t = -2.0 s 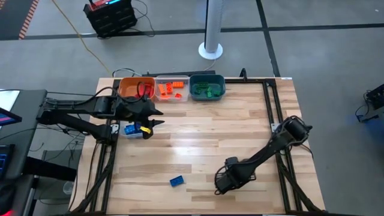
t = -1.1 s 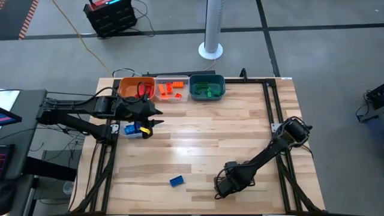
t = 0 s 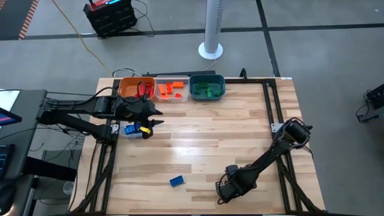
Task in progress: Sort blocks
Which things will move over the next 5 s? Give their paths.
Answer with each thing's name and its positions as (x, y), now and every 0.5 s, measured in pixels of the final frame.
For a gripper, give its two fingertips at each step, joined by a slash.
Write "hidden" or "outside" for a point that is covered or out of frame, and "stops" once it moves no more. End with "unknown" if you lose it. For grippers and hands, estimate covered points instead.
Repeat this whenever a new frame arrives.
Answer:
robot's left gripper: (163, 114)/(164, 120) (167, 127)/(167, 133) (172, 138)/(174, 143) (176, 142)/(179, 145) (175, 150)/(178, 154) (174, 170)/(177, 175) (175, 177)/(177, 185) (174, 176)/(178, 188) (172, 179)/(176, 191) (174, 179)/(175, 184) (158, 140)/(160, 145)
robot's right gripper: (228, 187)/(234, 186) (221, 169)/(226, 166) (213, 120)/(216, 116) (211, 93)/(214, 89) (211, 94)/(215, 90) (208, 82)/(213, 76) (203, 68)/(208, 61) (203, 70)/(208, 63) (204, 71)/(209, 64) (204, 71)/(209, 64) (205, 75)/(209, 68)

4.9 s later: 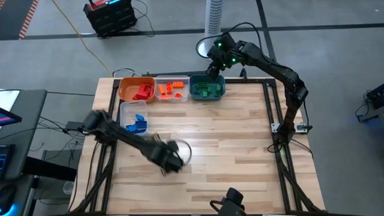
robot's left gripper: (162, 153)/(164, 158) (135, 121)/(139, 125) (125, 126)/(128, 130) (125, 125)/(130, 131) (140, 114)/(145, 120) (144, 113)/(147, 118) (147, 118)/(148, 122) (147, 120)/(147, 122) (150, 128)/(150, 128) stops
robot's right gripper: (205, 73)/(209, 66) (207, 87)/(211, 79) (206, 86)/(211, 78) (203, 89)/(208, 81) (212, 84)/(217, 76) (228, 101)/(233, 97) (233, 114)/(236, 110) (239, 120)/(241, 118) (241, 128)/(241, 128) (243, 113)/(243, 113) (244, 102)/(244, 102)

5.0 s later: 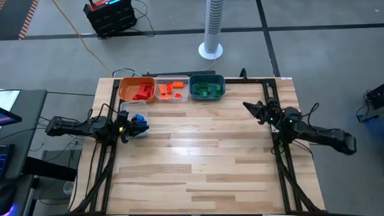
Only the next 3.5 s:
robot's right gripper: (244, 102)/(244, 102) (241, 106)/(241, 106) (238, 115)/(238, 115) stops

